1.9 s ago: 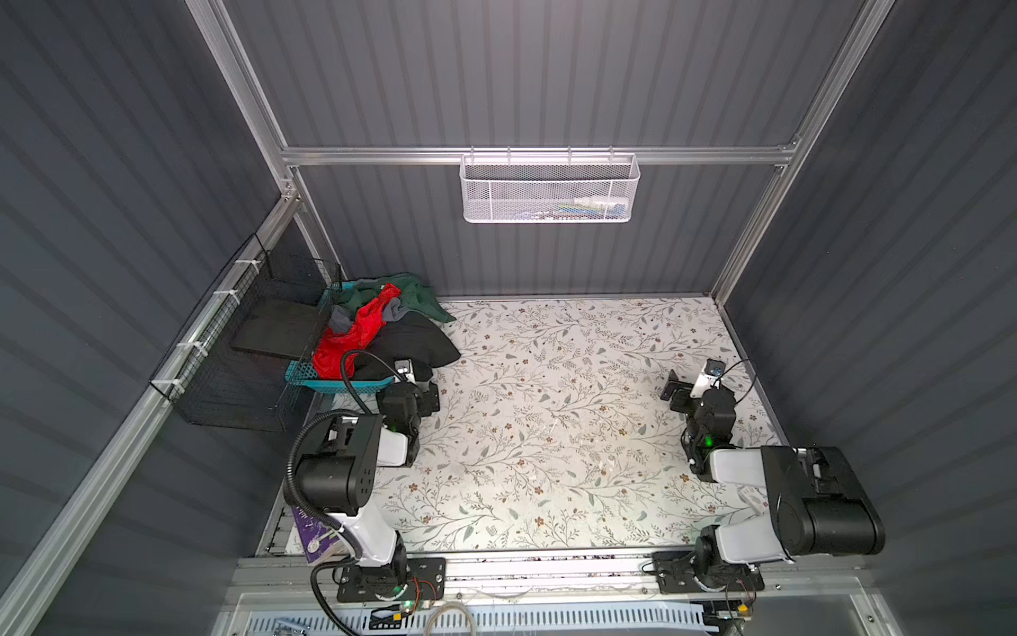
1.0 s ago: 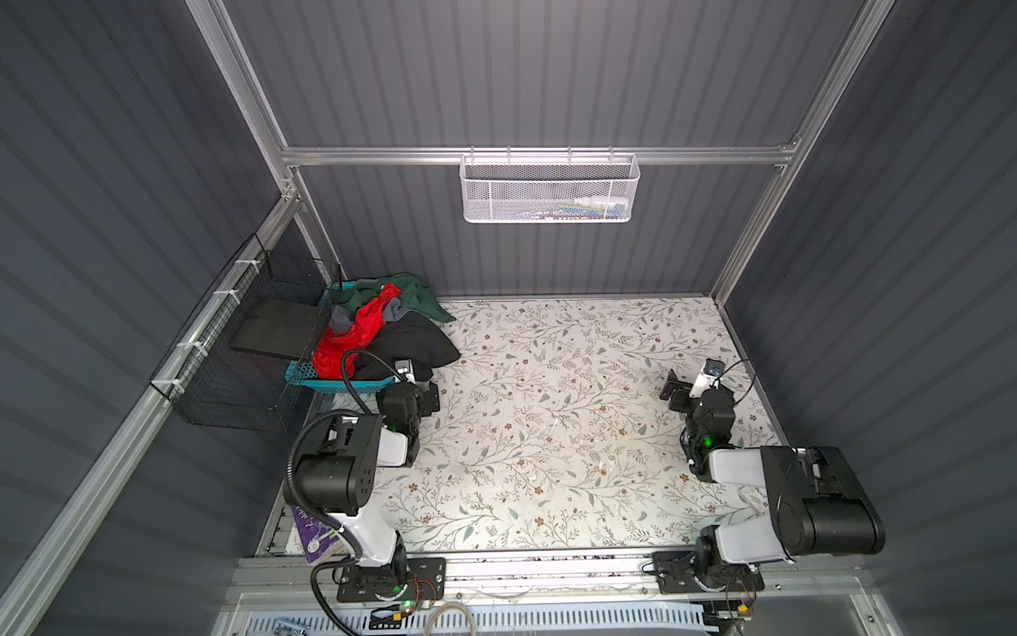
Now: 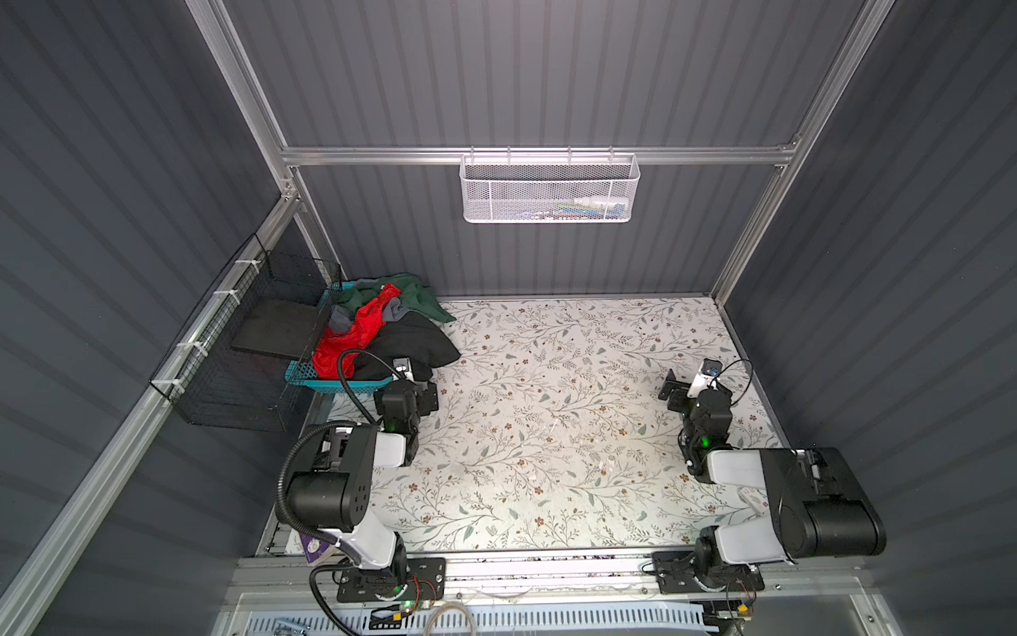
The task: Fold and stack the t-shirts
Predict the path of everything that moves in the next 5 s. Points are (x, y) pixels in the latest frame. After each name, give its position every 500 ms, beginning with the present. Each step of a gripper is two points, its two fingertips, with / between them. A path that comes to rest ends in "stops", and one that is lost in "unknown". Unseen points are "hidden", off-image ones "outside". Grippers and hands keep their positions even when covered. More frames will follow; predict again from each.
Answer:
red t-shirt: (351, 337) (351, 337) (351, 337) (351, 337) (351, 337) (351, 337) (351, 337) (352, 331) (367, 305) (396, 282) (415, 294)
left gripper: (399, 380)/(427, 380) (404, 375)/(434, 375) (418, 328)/(448, 330) (421, 314)/(451, 317) (405, 302)/(434, 303) (389, 299)/(416, 299) (387, 299)/(399, 299) (388, 284)/(394, 284) (384, 243)/(390, 243) (411, 229)/(417, 229) (412, 213)/(419, 213)
right gripper: (669, 372)/(693, 380) (667, 359)/(691, 367) (665, 356)/(689, 365) (656, 368)/(680, 378) (654, 374)/(678, 384) stops

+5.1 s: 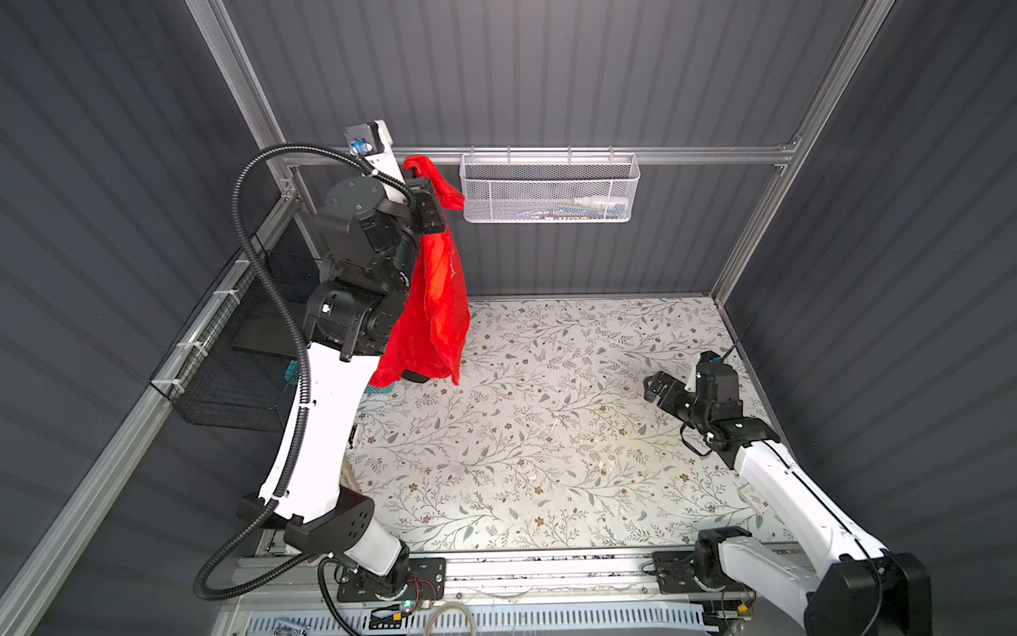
red t-shirt: (418, 297) (481, 345) (558, 380) (548, 390) (548, 390) (548, 390) (548, 387) (548, 385) (548, 369) (548, 318) (543, 328)
left gripper: (410, 210)/(418, 210) (531, 281)/(537, 283) (605, 323)/(612, 326) (524, 348)/(550, 355) (501, 414)/(526, 420) (508, 423)/(531, 429) (513, 414)/(528, 418) (518, 402)/(524, 404) (504, 342)/(510, 343) (472, 272)/(478, 273) (429, 264)/(435, 266)
right gripper: (650, 380)/(674, 390) (655, 378)/(679, 388) (659, 388)/(683, 397) (643, 402)/(665, 409) (606, 427)/(625, 422) (590, 432)/(608, 423) (593, 427)/(605, 421) (597, 420)/(602, 418) (634, 363)/(639, 363) (664, 288)/(671, 289) (705, 308)/(712, 310)

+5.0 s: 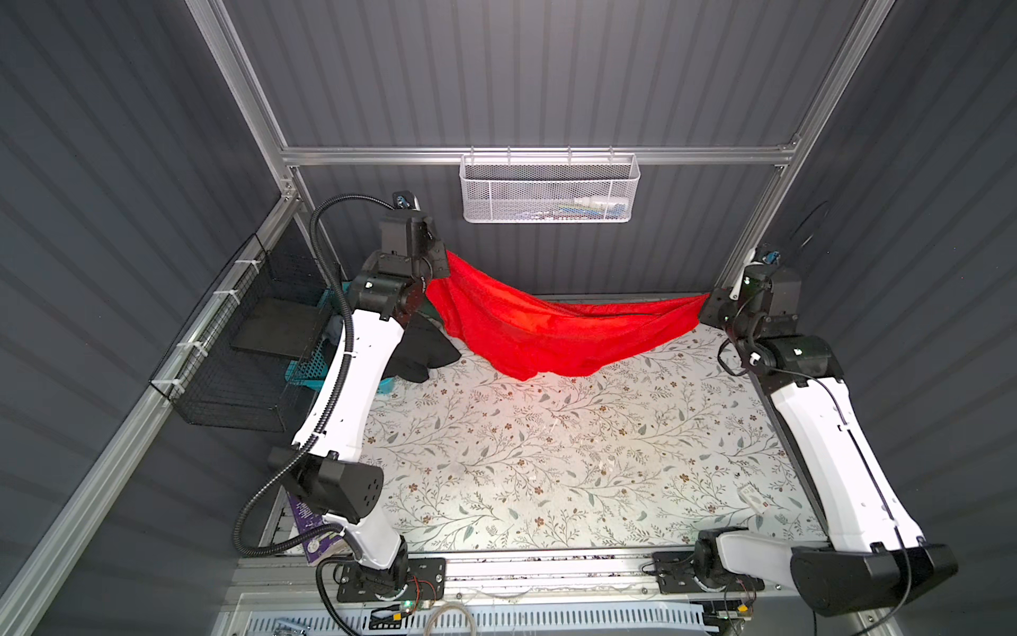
red t-shirt: (543, 328) (547, 332) (577, 347) (591, 369) (588, 363) (588, 363) (588, 363) (588, 363) (587, 361) (583, 370) (569, 397)
left gripper: (429, 264)/(435, 266) (437, 261)/(443, 262) (466, 288)/(472, 289) (502, 337)/(524, 340) (556, 386)/(574, 401) (579, 403)/(596, 417) (585, 401)/(602, 414) (591, 399)/(596, 402) (575, 384)/(580, 387) (544, 375)/(551, 378) (523, 407)/(529, 410)
right gripper: (705, 308)/(712, 310) (707, 304)/(714, 305) (701, 321)/(707, 323) (691, 332)/(698, 334) (683, 316)/(690, 318) (686, 314)/(692, 315) (688, 319)/(694, 321) (686, 323)/(693, 324) (686, 321)/(693, 322) (684, 333)/(691, 334) (679, 382)/(685, 383)

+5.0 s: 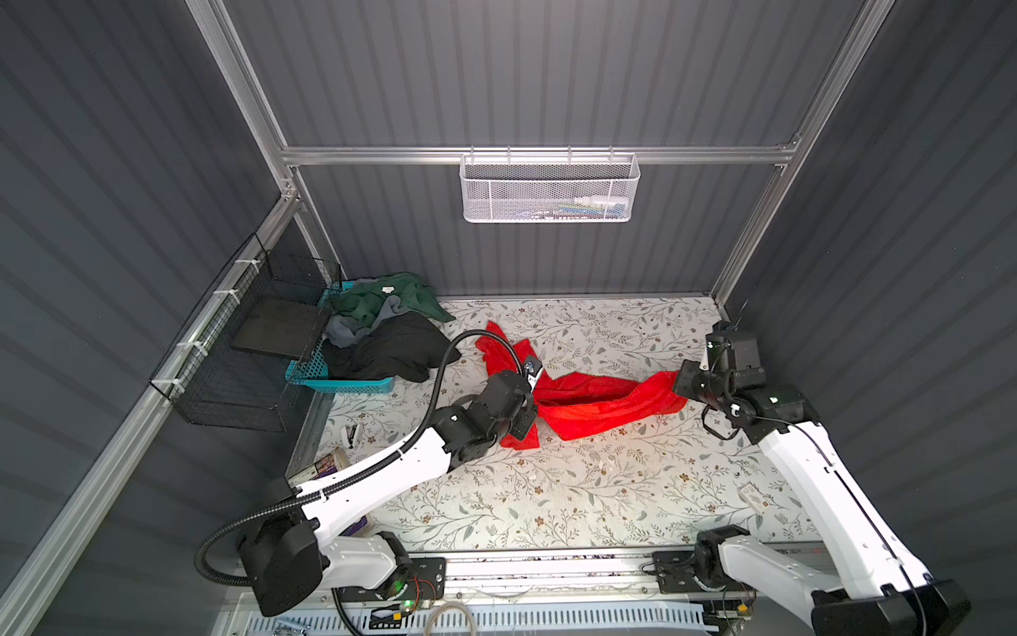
red t-shirt: (569, 397) (572, 409) (572, 409) (572, 409) (572, 409) (571, 408) (571, 387) (585, 324) (615, 327) (661, 404) (649, 432)
left gripper: (523, 407)/(529, 410) (515, 436)/(536, 448) (510, 444)/(531, 455) (513, 442)/(532, 452) (521, 439)/(528, 442) (517, 419)/(523, 422) (496, 363)/(502, 366) (474, 274)/(481, 276) (445, 270)/(457, 272) (446, 245)/(477, 248) (504, 350)/(530, 356)
right gripper: (679, 382)/(685, 383) (671, 383)/(677, 385) (672, 382)/(679, 383) (672, 383)/(679, 385) (672, 385)/(679, 387) (671, 386)/(678, 387) (669, 351)/(676, 353) (695, 266)/(702, 268) (736, 268)/(744, 271) (706, 273)/(712, 276) (689, 324)/(695, 326)

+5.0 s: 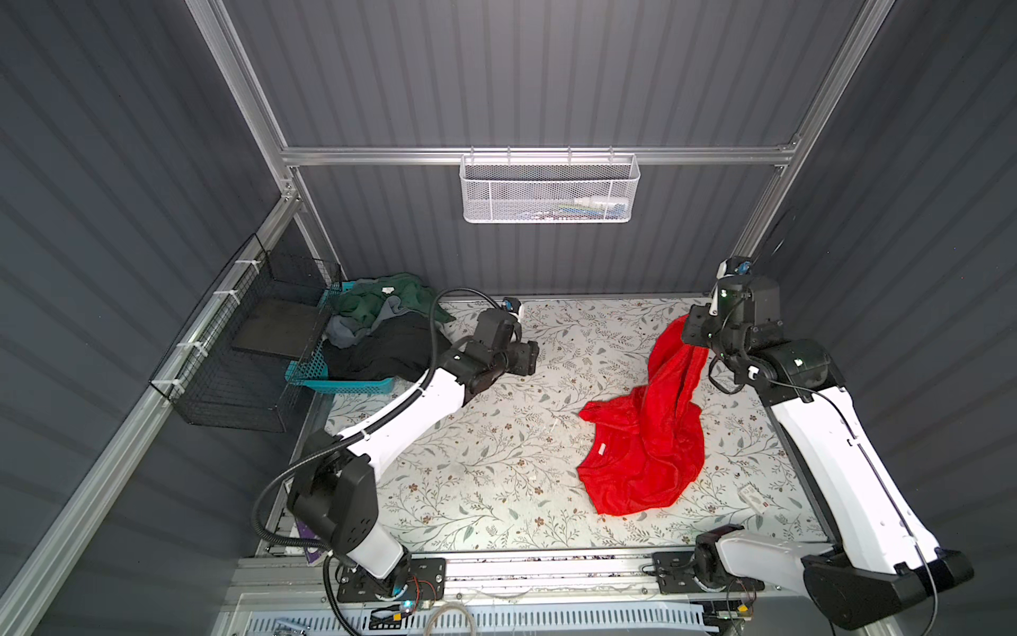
red t-shirt: (648, 434) (650, 434) (649, 435) (648, 436) (648, 436) (648, 435) (635, 426) (608, 406) (589, 368) (610, 349) (566, 339)
left gripper: (508, 358)/(534, 364) (569, 391)/(590, 402) (579, 399)/(599, 412) (580, 409)/(599, 423) (582, 409)/(599, 421) (594, 406)/(599, 409) (578, 380)/(583, 383) (539, 341)/(546, 344) (485, 302)/(493, 305) (448, 256)/(457, 259) (454, 247)/(463, 250)
right gripper: (688, 328)/(694, 329) (690, 337)/(696, 339) (694, 342)/(700, 344) (696, 345)/(702, 347) (696, 345)/(702, 347) (693, 350)/(699, 352) (696, 349)/(702, 351) (701, 337)/(707, 339) (745, 310)/(753, 313) (787, 299)/(796, 303) (749, 298)/(757, 302)

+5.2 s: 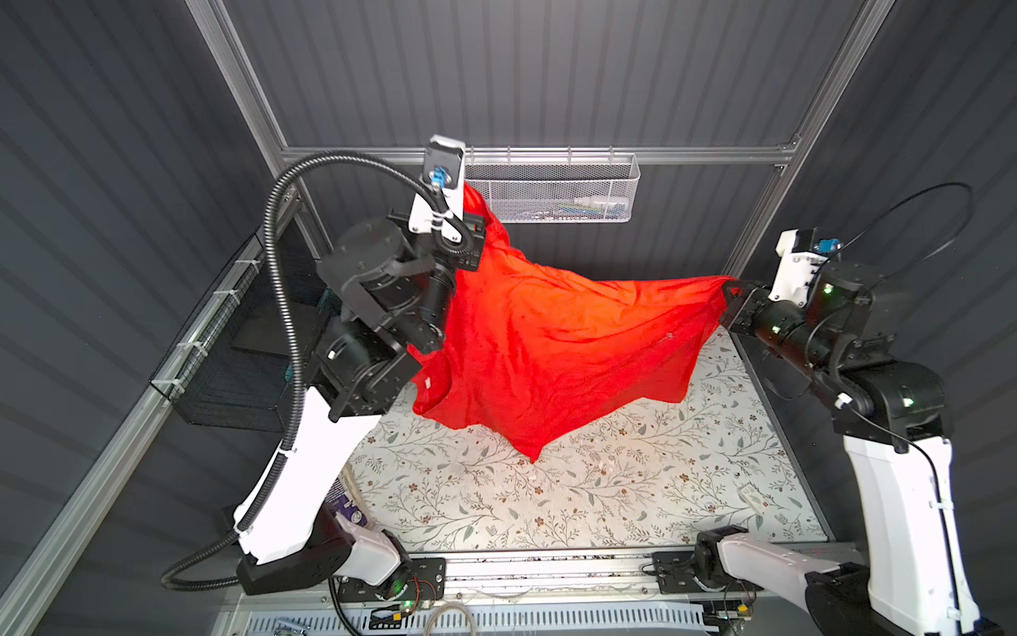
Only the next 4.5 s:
red t-shirt: (543, 337) (555, 332) (566, 328) (532, 324) (545, 381) (561, 391) stops
left gripper: (461, 248)/(470, 251) (447, 271)/(455, 273) (432, 294)/(440, 296) (338, 210)/(348, 215) (448, 234)/(455, 235) (483, 278)/(490, 280) (487, 287)/(493, 289) (489, 301)/(495, 302) stops
right gripper: (726, 299)/(734, 302) (715, 298)/(723, 301) (704, 297)/(712, 301) (769, 277)/(779, 281) (676, 302)/(684, 304) (656, 321)/(662, 323) (651, 322)/(658, 324) (646, 320)/(653, 321) (653, 317)/(667, 321) (653, 325)/(669, 331)

